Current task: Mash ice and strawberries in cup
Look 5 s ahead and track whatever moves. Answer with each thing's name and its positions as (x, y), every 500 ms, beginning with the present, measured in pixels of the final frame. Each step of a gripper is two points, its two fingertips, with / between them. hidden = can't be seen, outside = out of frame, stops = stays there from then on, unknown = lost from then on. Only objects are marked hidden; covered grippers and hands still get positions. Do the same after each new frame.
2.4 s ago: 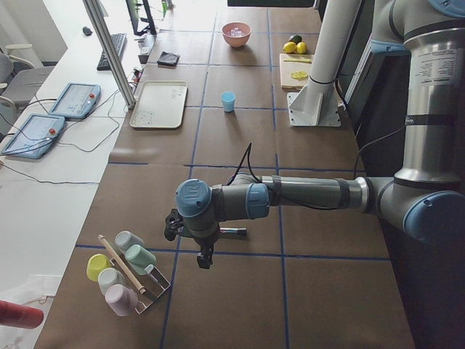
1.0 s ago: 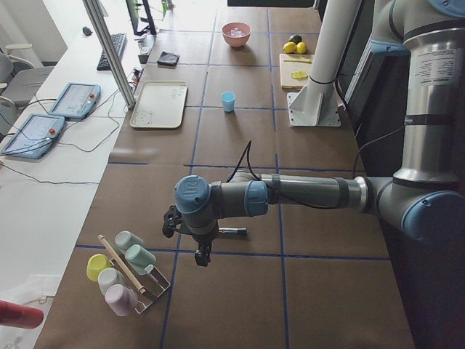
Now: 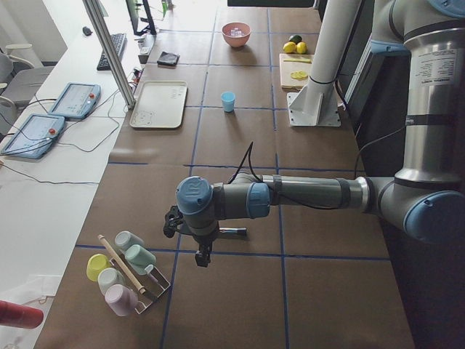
robot's right gripper: (232, 0)/outside (233, 8)/(234, 2) (237, 15)/(237, 9) (240, 23)/(240, 17) (242, 28)/(242, 23) (240, 31)/(240, 26) (240, 33)/(240, 28) stops

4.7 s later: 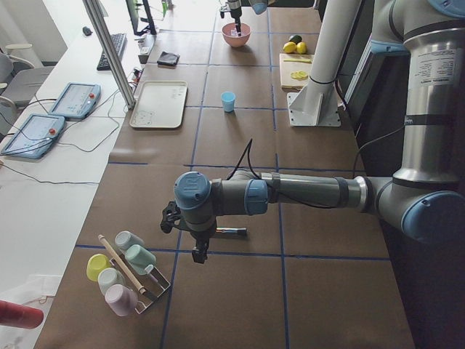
clear ice cube: (239, 34) (240, 30) (241, 25) (237, 21) (228, 30) (223, 53) (222, 82) (224, 89) (226, 92) (227, 94) hidden
robot's right gripper: (240, 36)/(240, 31) (240, 36)/(240, 32) (241, 31)/(240, 29) (238, 19)/(238, 17) (225, 28)/(225, 26) (224, 53)/(224, 51) (222, 84)/(223, 81) (226, 92)/(226, 90) (228, 94)/(228, 91) (228, 95)/(228, 90) (227, 96)/(228, 87)

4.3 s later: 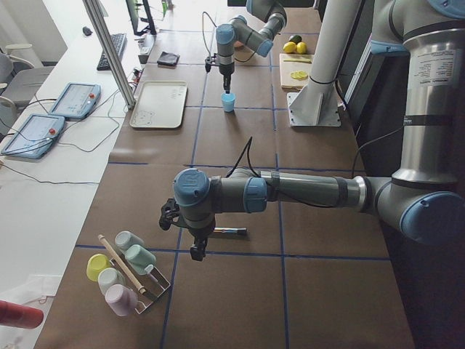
robot's right gripper: (228, 94)/(228, 91) (227, 96)/(228, 88) (227, 96)/(229, 85) (224, 91)/(226, 81) (222, 58)/(225, 50) (229, 28)/(230, 20) (236, 19)/(236, 12) (236, 25)/(236, 18) (237, 28)/(237, 21) (236, 30)/(236, 23) (237, 32)/(237, 26)

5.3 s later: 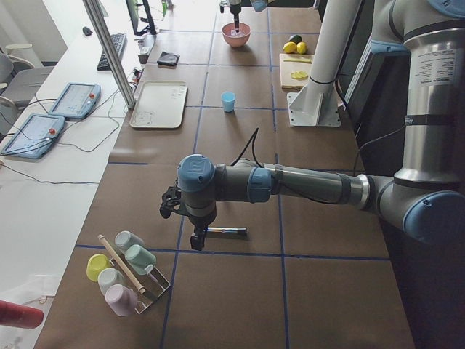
clear ice cube: (237, 33) (237, 32) (237, 30) (236, 26) (233, 19) (227, 36) (227, 63) (230, 91) (230, 93) (230, 95) hidden
robot's right gripper: (238, 32)/(237, 26) (238, 33)/(238, 27) (238, 31)/(238, 29) (240, 24)/(240, 22) (235, 18)/(235, 16) (224, 33)/(224, 31) (228, 70)/(228, 67) (230, 91)/(230, 88) (230, 95)/(230, 92) stops

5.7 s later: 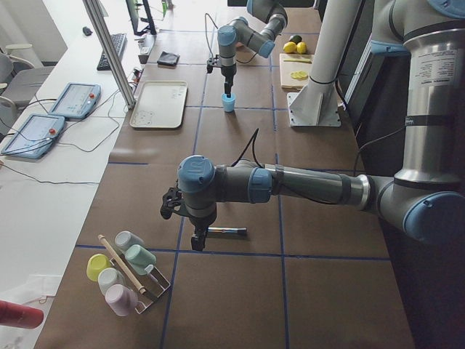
robot's right gripper: (229, 98)/(231, 87) (227, 90)/(230, 79) (228, 52)/(231, 44) (231, 26)/(232, 18) (232, 24)/(232, 16) (232, 29)/(232, 21) (233, 32)/(232, 24) (232, 34)/(231, 26) (231, 34)/(231, 27) stops

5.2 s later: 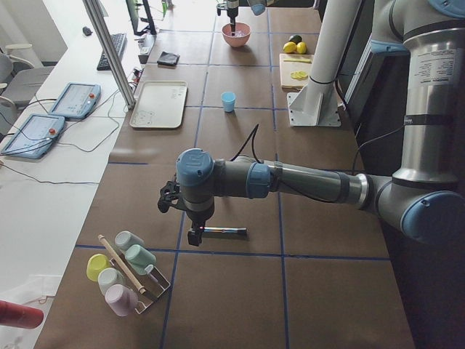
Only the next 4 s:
clear ice cube: (233, 35) (234, 33) (231, 34) (227, 38) (226, 59) (226, 83) (227, 87) (228, 91) (229, 95)
robot's right gripper: (233, 36)/(233, 30) (233, 34)/(233, 32) (235, 26)/(235, 24) (227, 32)/(227, 30) (226, 61)/(227, 59) (226, 87)/(227, 85) (229, 93)/(230, 91) stops

